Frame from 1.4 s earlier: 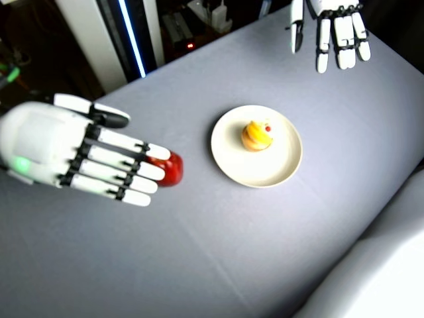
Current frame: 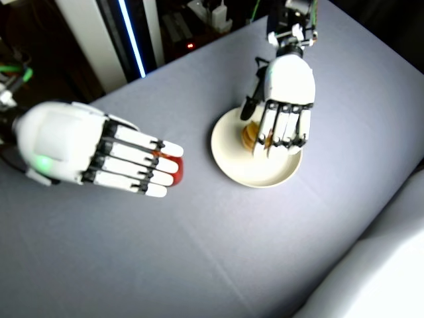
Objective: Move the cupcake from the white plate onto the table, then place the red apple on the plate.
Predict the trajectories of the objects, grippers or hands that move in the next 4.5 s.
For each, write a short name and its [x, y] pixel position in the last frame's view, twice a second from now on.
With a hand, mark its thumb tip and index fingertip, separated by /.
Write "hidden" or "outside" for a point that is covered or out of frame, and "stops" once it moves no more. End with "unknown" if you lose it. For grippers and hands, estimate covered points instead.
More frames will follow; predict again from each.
cupcake with yellow topping: [257, 136] [261, 129] [300, 93] [306, 90] stops
left robot hand: [138, 132]/[182, 152] [140, 133]/[182, 152] [141, 132]/[183, 151] [140, 131]/[183, 150] [141, 134]/[183, 152] [146, 142]/[189, 151] [168, 147]/[211, 156] [218, 129]/[252, 126] [250, 130]/[276, 125] [259, 124]/[297, 120]
right robot hand: [244, 119]/[257, 156] [252, 121]/[263, 141] [288, 90]/[302, 105] [292, 86]/[312, 106] [284, 81]/[318, 103] [276, 64]/[321, 77] [274, 52]/[328, 55] [273, 50]/[327, 52] [271, 48]/[325, 49] [273, 47]/[329, 45]

